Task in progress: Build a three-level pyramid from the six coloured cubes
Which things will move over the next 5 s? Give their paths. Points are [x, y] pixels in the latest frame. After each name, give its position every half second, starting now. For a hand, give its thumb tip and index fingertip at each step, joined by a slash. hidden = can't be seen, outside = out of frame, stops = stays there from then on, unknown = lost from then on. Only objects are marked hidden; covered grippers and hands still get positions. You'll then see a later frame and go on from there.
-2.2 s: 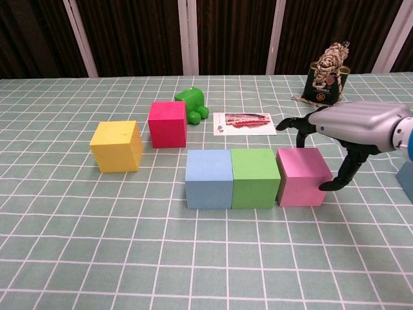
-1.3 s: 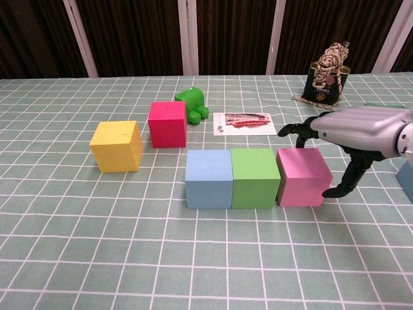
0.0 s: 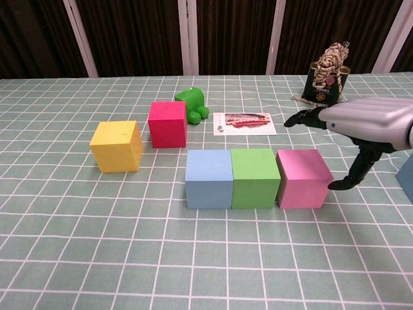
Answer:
pink cube: [303, 179] [303, 179] [303, 179] [303, 179] [303, 179] [303, 179] [303, 179] [302, 178] [297, 179] stops
right robot hand: [328, 187]/[285, 125] [399, 158]/[351, 85] outside outside outside [393, 208]/[345, 146] [369, 205]/[327, 151] [356, 217]/[316, 164] [347, 216]/[307, 163] [351, 205]/[311, 151] [387, 181]/[345, 128]

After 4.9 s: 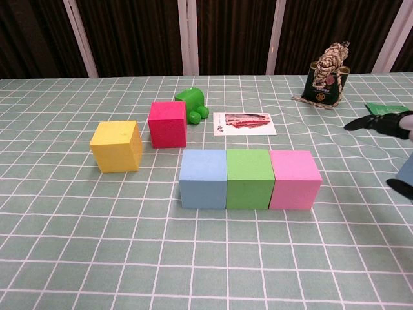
light blue cube: [412, 178] [412, 178] [412, 178] [412, 178] [412, 178] [412, 179] [407, 168] [380, 121] [334, 119] [309, 135] [299, 142]
right robot hand: [387, 181]/[345, 128] outside outside outside outside outside outside [403, 129]/[356, 59] [353, 128]/[308, 63] [323, 144]/[282, 81] [311, 150]/[272, 88]

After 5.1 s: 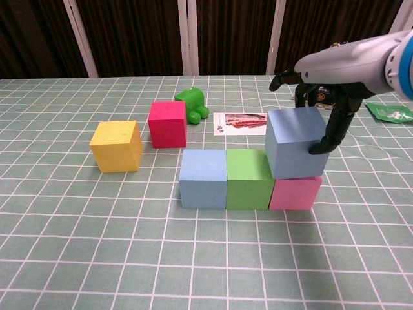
light blue cube: [297, 143] [290, 145] [286, 139] [283, 145] [285, 143] [287, 144] stops
right robot hand: [310, 151]/[271, 89] [301, 154]/[265, 94] [296, 148]/[261, 88] [292, 153]/[257, 93] [293, 152]/[260, 92] [296, 152]/[262, 93] [299, 153]/[264, 94] [298, 153]/[261, 94] [327, 134]/[290, 70] outside outside

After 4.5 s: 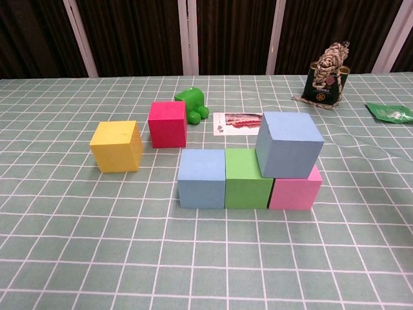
yellow cube: [117, 147] [117, 147] [117, 147] [117, 147] [117, 147] [116, 144] [114, 125] [132, 105] [170, 129] [189, 128] [196, 128]
left robot hand: outside outside [55, 137]/[87, 69] [100, 144]/[128, 84] [113, 150]/[135, 95] [116, 151]/[135, 101] [113, 132]/[137, 78] [130, 112]/[162, 50] [170, 136]/[200, 75] [192, 134]/[219, 74] [200, 134]/[227, 76]

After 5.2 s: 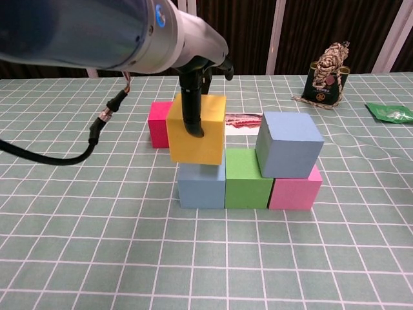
yellow cube: [197, 129] [203, 130] [210, 130] [218, 133] [222, 139] [225, 141] [228, 141] [232, 142] stops
left robot hand: [202, 135]/[229, 79] [208, 136]/[234, 80] [215, 137]/[239, 81] [223, 140]/[246, 84] [227, 146]/[250, 91] [230, 149]/[252, 94] [233, 150]/[255, 94] [236, 151]/[259, 94] [238, 151]/[261, 95] stops

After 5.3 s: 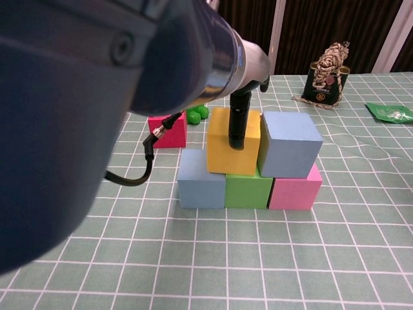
red cube: [168, 125] [168, 125] [168, 125] [168, 125] [168, 125] [168, 125] [168, 125] [168, 125] [169, 125] [177, 103] [206, 67]
left robot hand: [239, 149]/[263, 91] [241, 138]/[267, 70] [199, 97]/[226, 31] [166, 74]/[195, 8] [147, 77]/[173, 19] [146, 94]/[169, 44] [152, 116]/[176, 70] [156, 129]/[179, 84] [164, 130]/[186, 88] [173, 108]/[196, 63] [203, 67]/[221, 19]

